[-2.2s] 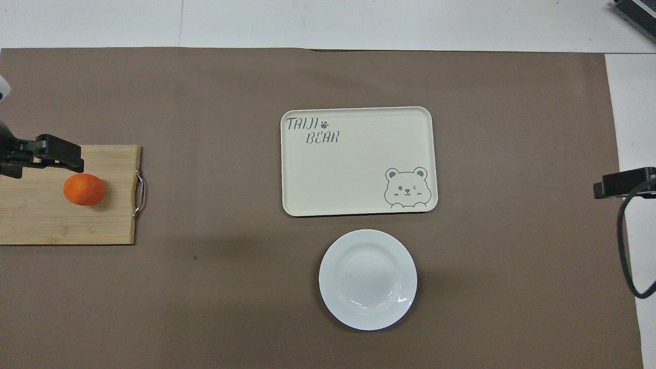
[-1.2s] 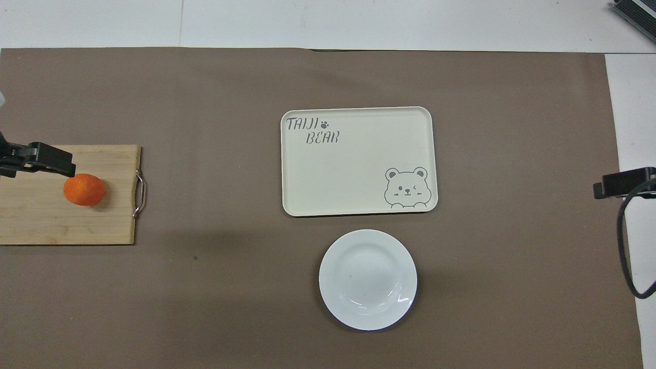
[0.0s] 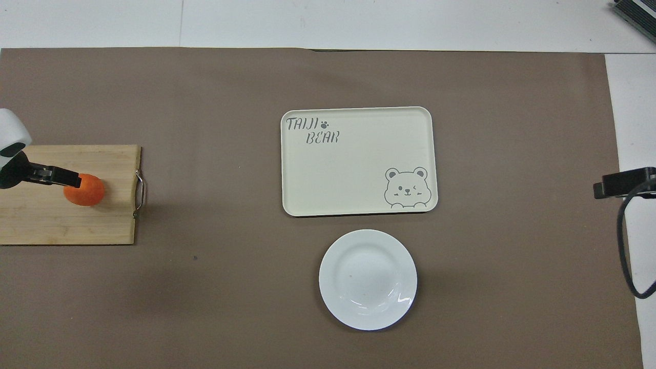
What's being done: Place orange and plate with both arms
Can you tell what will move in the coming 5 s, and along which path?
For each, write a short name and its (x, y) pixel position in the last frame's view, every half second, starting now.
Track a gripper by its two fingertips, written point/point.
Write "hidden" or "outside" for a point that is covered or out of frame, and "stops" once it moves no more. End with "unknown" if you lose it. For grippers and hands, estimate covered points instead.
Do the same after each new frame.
orange: (84, 190) (84, 190) (84, 189) (84, 182) (70, 162) (63, 157) (83, 168) (196, 189) (268, 220) hidden hidden
robot's left gripper: (76, 182)/(33, 178) (91, 185)/(52, 181) (107, 195)/(71, 191) (102, 190)/(73, 187) (90, 170)/(59, 170) (86, 166)/(49, 171) (103, 174)/(61, 179) (227, 195)/(186, 200) (304, 231)/(269, 236) (361, 265)/(330, 271) (381, 272)/(353, 281)

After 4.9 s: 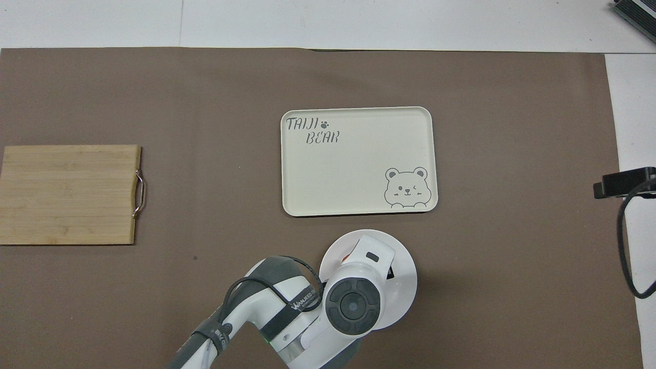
robot's left gripper: (376, 268)/(347, 277) (388, 268)/(353, 281) (357, 217)/(321, 237) (275, 168)/(233, 184) (184, 147)/(137, 157) (106, 145)/(54, 150) (60, 164)/(6, 173) (44, 167)/outside (40, 166)/outside stops
robot's right gripper: outside/(600, 191) outside/(600, 191) outside/(600, 191) outside/(600, 191) (654, 197)/(595, 196) (542, 208)/(504, 204) (470, 227)/(446, 225) (434, 248)/(419, 250) (415, 261)/(401, 262) (411, 274)/(397, 274) (403, 279)/(396, 279)

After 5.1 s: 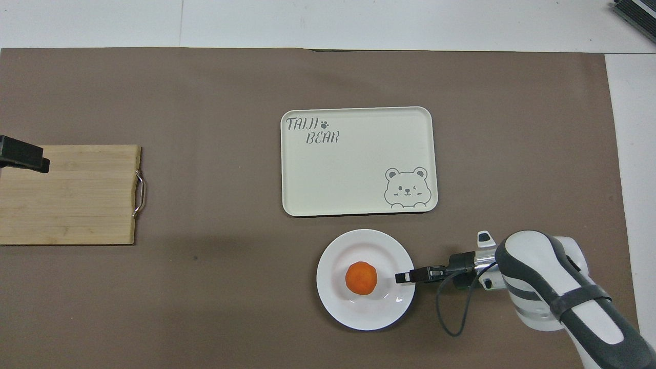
orange: (361, 278) (347, 265) (331, 258) (325, 203) (326, 151) (331, 142) (335, 149) stops
white plate: (366, 280) (359, 273) (354, 249) (349, 205) (346, 166) (351, 154) (356, 159) stops
robot's right gripper: (402, 278)/(396, 278) (396, 273)/(395, 273) (392, 249)/(392, 249) (389, 210)/(388, 209) (385, 164)/(384, 163) (384, 161)/(383, 161) (393, 163)/(392, 163) (391, 167)/(390, 166) (411, 163)/(395, 157) (467, 153)/(440, 148) (536, 172)/(499, 170)

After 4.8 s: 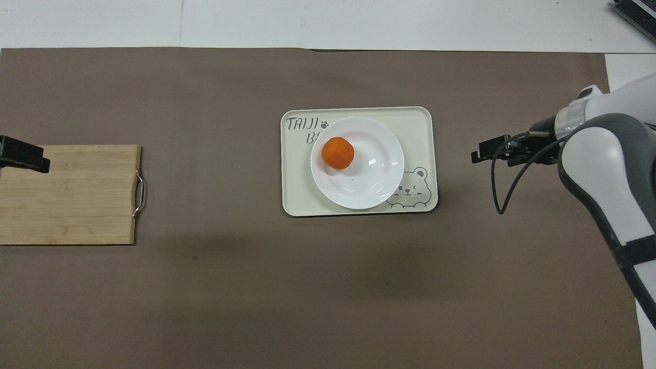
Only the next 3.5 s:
robot's right gripper: (507, 161)/(474, 157) (571, 180)/(530, 179) (627, 178)/(577, 178) outside/(617, 175) outside/(609, 181) outside/(602, 187) stops

